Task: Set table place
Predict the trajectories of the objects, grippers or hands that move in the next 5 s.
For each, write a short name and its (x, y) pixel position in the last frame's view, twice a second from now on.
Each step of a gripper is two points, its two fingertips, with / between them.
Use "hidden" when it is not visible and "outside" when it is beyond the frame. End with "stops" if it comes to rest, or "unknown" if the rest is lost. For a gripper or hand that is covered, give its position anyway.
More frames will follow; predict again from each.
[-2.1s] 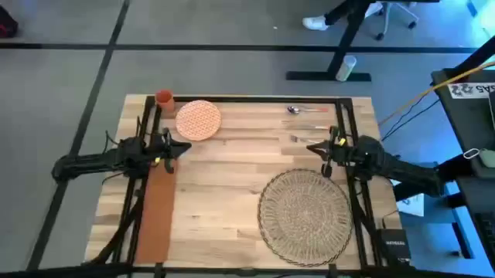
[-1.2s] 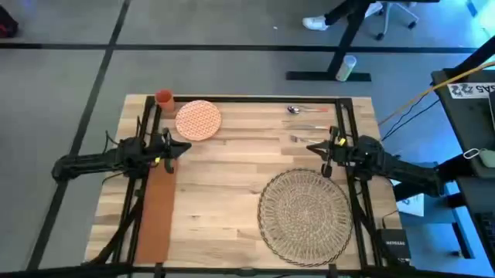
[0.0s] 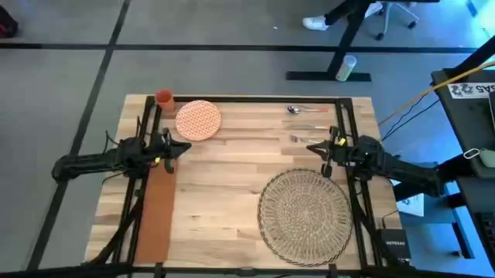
left gripper: (191, 144)/(191, 146) (191, 144)/(191, 146) (191, 144)/(191, 145) (190, 140)/(190, 141) (185, 134)/(185, 136) (190, 134)/(190, 136) (199, 146)/(199, 147) (192, 152)/(191, 154) (180, 157)/(179, 159) (173, 163)/(171, 166) (171, 173)/(169, 175)

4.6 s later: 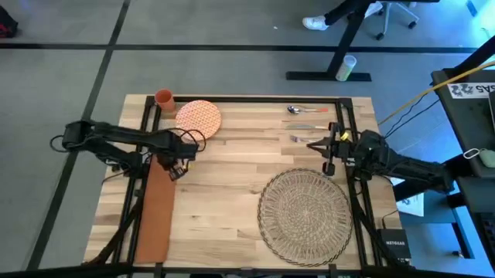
terracotta cloth napkin: (158, 206) (158, 206) (158, 206) (171, 202) (202, 191) (209, 187) (210, 185) (219, 181) (226, 178) stops
left gripper: (172, 164)/(170, 167) (171, 175)/(169, 177) (170, 185)/(168, 187) (179, 188)/(178, 190) (205, 181)/(203, 183) (204, 187)/(203, 189) (197, 196)/(196, 198) (208, 192)/(207, 194) (216, 191)/(215, 193) (213, 206)/(211, 208) (213, 218)/(210, 223)

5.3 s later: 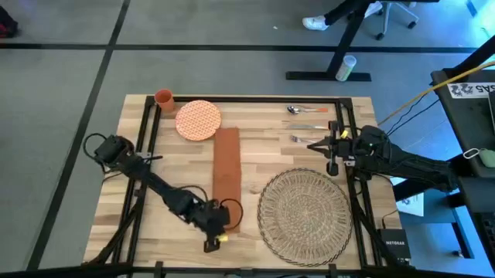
terracotta cloth napkin: (227, 181) (227, 181) (227, 181) (227, 181) (227, 181) (227, 181) (227, 181) (227, 181) (228, 184) (231, 195) (231, 187)
left gripper: (217, 221)/(210, 231) (219, 220)/(210, 233) (221, 220)/(211, 235) (223, 220)/(213, 235) (223, 221)/(214, 235) (223, 221)/(216, 234) (223, 224)/(218, 231) (223, 225)/(221, 228) (225, 228)/(224, 230) (230, 232)/(229, 234) (233, 205)/(231, 208)

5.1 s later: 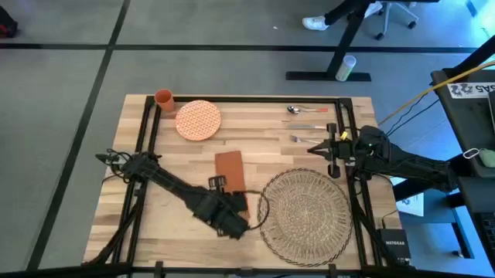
left gripper: (234, 200)/(232, 202) (234, 174)/(232, 176) (232, 165)/(230, 167) (229, 161)/(227, 163) (227, 158)/(226, 161) (227, 158)/(224, 160) (227, 157)/(223, 160) (229, 157)/(221, 161) (232, 163)/(223, 168) (231, 170)/(225, 174) (226, 175)/(224, 177)

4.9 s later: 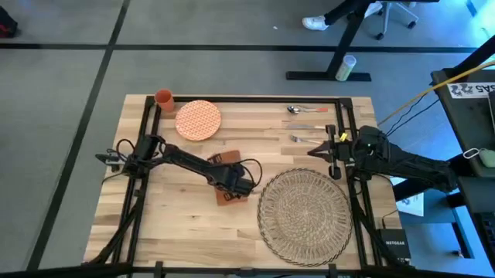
terracotta cloth napkin: (229, 178) (220, 181) (215, 182) (214, 182) (210, 187) (209, 188) (205, 189) (201, 189) stops
left gripper: (228, 174)/(226, 176) (218, 178)/(216, 181) (211, 188)/(209, 190) (211, 197)/(209, 199) (205, 201)/(202, 204) (203, 190)/(201, 192) (201, 185)/(199, 187) (199, 183)/(196, 185) (199, 179)/(197, 182) (211, 171)/(210, 174) (229, 160)/(228, 162)
right gripper: (307, 153)/(307, 154) (307, 153)/(307, 154) (307, 153)/(307, 154) (307, 153)/(307, 154) (307, 153)/(307, 154) (307, 153)/(307, 154) (306, 151)/(306, 153) (305, 150)/(305, 151) (304, 146)/(304, 148) (304, 137)/(304, 141) (309, 130)/(308, 139)

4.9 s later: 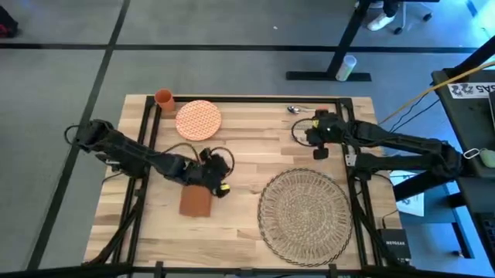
fork with orange handle: (311, 141) (311, 141) (311, 141) (311, 141) (311, 141) (309, 141) (305, 136) (283, 140) (264, 152) (253, 165) (248, 170)
left gripper: (225, 162)/(224, 164) (244, 151)/(244, 152) (245, 142)/(245, 144) (242, 139)/(242, 141) (241, 139)/(241, 141) (241, 142)/(241, 143) (241, 141)/(241, 143) (241, 139)/(241, 140) (241, 141)/(241, 142) (242, 146)/(242, 148) (242, 151)/(242, 153)
right gripper: (308, 131)/(308, 139) (312, 126)/(311, 138) (309, 130)/(309, 142) (310, 133)/(310, 144) (310, 137)/(310, 143) (308, 139)/(308, 142) (303, 135)/(303, 137) (283, 139)/(282, 141) (265, 151)/(263, 153) (254, 164)/(252, 166) (250, 169)/(247, 171)

